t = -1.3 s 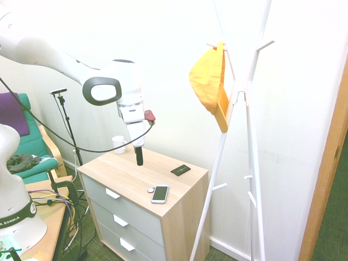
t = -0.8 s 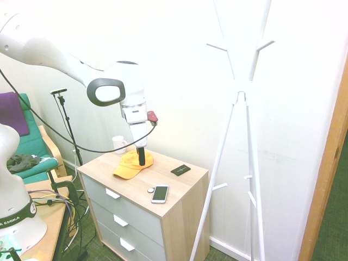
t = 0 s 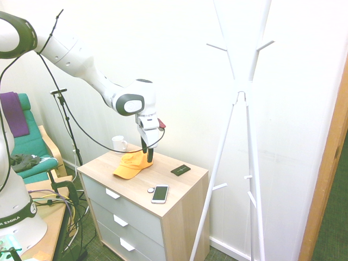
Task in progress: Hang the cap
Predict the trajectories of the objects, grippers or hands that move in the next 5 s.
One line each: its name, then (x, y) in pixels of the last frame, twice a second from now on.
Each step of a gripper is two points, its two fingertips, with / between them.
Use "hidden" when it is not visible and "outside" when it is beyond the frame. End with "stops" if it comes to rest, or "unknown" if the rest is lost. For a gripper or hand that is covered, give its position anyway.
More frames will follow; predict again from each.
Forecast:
yellow cap: (134, 164) (134, 164) (134, 164) (134, 164) (134, 164) (134, 164) (134, 165) (135, 165) (148, 160) (164, 152) (172, 148)
gripper: (150, 159)/(145, 151) (149, 155)/(144, 147) (145, 154)/(140, 147) (141, 153)/(137, 146) (142, 157)/(138, 151) (143, 156)/(139, 150) (142, 157)/(140, 154) (142, 156)/(142, 156) (154, 145)/(154, 145) (161, 132)/(161, 132) (167, 126)/(167, 126)

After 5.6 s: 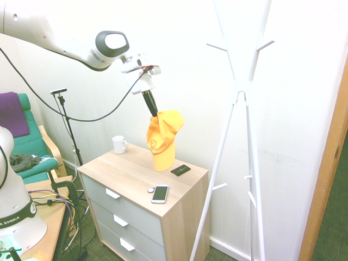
yellow cap: (164, 138) (170, 127) (183, 111) (181, 94) (181, 75) (192, 78) (203, 80) (214, 83) stops
gripper: (156, 113)/(156, 113) (159, 100)/(159, 100) (172, 82)/(172, 82) (170, 65)/(170, 65) (169, 45)/(169, 46) (180, 28)/(180, 28) (198, 42)/(198, 42) (200, 61)/(200, 61) (201, 71)/(201, 71) (200, 73)/(200, 72) (200, 76)/(199, 75)

